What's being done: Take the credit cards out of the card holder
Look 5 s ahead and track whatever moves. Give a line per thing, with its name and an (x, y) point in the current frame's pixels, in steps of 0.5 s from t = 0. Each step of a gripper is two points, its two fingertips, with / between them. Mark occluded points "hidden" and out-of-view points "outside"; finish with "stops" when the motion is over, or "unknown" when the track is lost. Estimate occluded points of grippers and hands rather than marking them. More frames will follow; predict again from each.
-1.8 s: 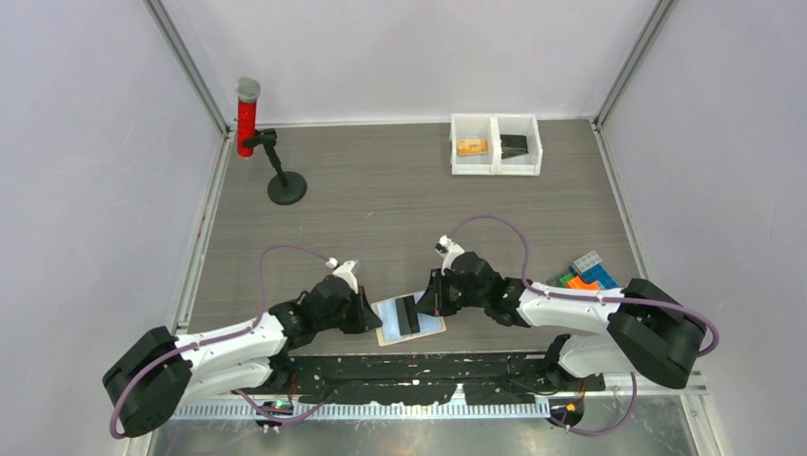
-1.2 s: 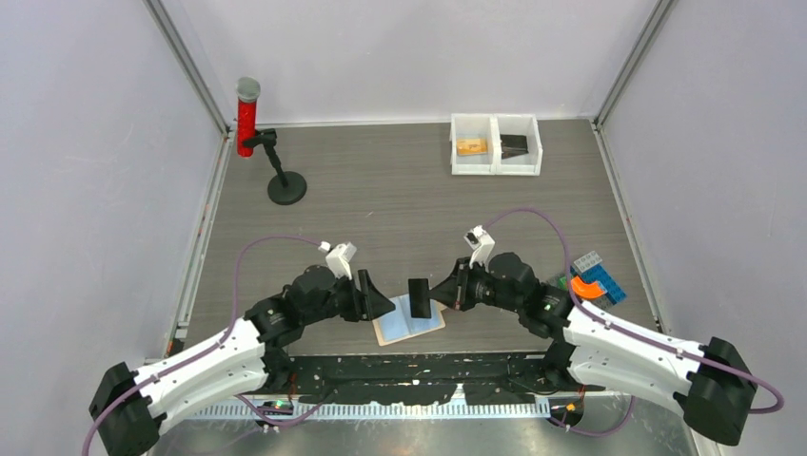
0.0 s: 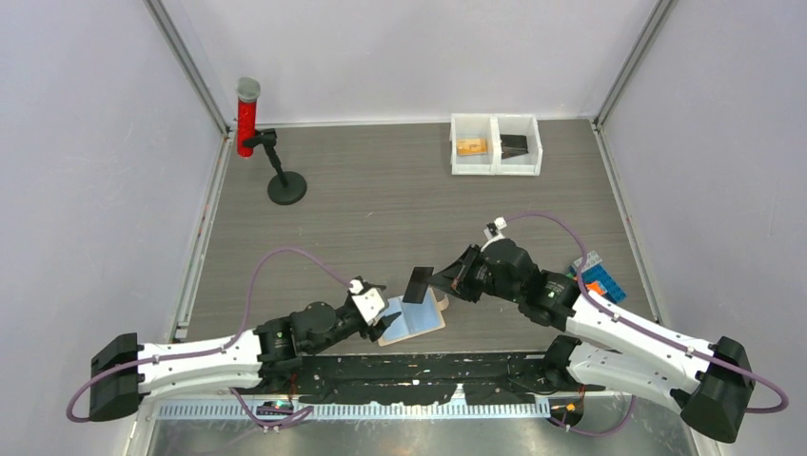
black credit card: (417, 285) (417, 285) (417, 285) (418, 284) (420, 278) (421, 273) (425, 272) (429, 266) (466, 200) (512, 136) (518, 132)
robot's left gripper: (386, 287)/(401, 310) (395, 284)/(408, 309) (405, 288)/(413, 303) (406, 288)/(407, 289) (407, 282)/(408, 283) (414, 282)/(414, 282) (415, 284)/(415, 284) (381, 282)/(409, 288) (331, 265)/(365, 269) (315, 261)/(352, 276) (315, 263)/(351, 281)
robot's right gripper: (430, 280)/(431, 280) (429, 280)/(429, 280) (426, 279)/(427, 280) (433, 272)/(440, 277) (439, 277)/(447, 273) (433, 287)/(435, 283) (442, 279)/(442, 279) (445, 274)/(445, 274) (471, 199)/(472, 199) (519, 134)/(519, 135) (523, 133)/(524, 133)

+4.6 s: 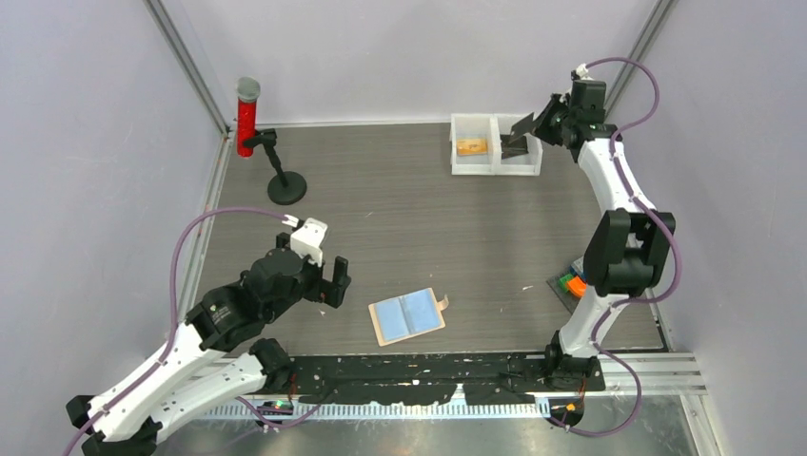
black credit card: (523, 127) (516, 134) (514, 137) (514, 140) (513, 144) hidden (513, 144) stops
robot's left gripper: (313, 261)/(350, 277) (315, 263)/(352, 282) (311, 260)/(348, 279) (310, 260)/(347, 277) (318, 257)/(356, 271) (327, 251)/(363, 263) (337, 260)/(368, 270) (363, 305)/(372, 307) (382, 315)/(383, 315) stops
robot's right gripper: (527, 130)/(528, 130) (519, 134)/(520, 134) (515, 135)/(516, 135) (526, 122)/(532, 125) (520, 119)/(535, 125) (461, 181)/(494, 178) (478, 240)/(509, 231) (462, 283)/(483, 280) (425, 313)/(445, 308) (417, 311)/(436, 306) (411, 312)/(422, 310)

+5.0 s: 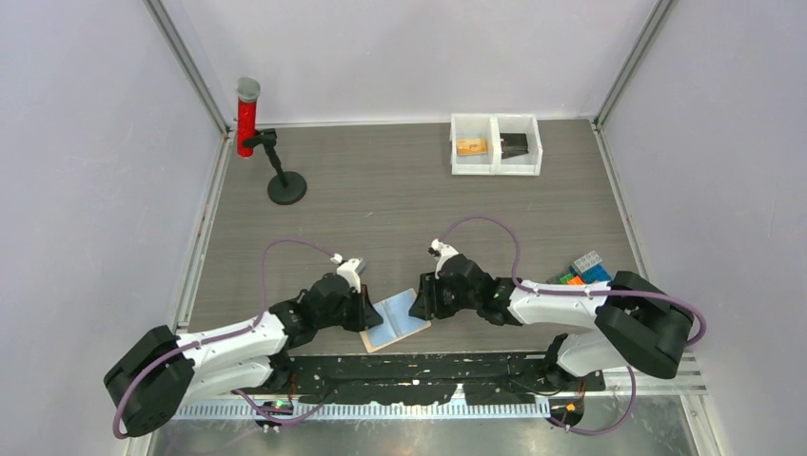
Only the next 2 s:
robot's left gripper: (381, 318)/(381, 318) (382, 318)/(383, 318) (383, 318)/(383, 318) (378, 283)/(386, 286) (337, 259)/(366, 270)
robot's right gripper: (410, 313)/(421, 310) (399, 313)/(407, 312) (397, 313)/(399, 312) (417, 284)/(443, 275) (463, 258)/(495, 249)

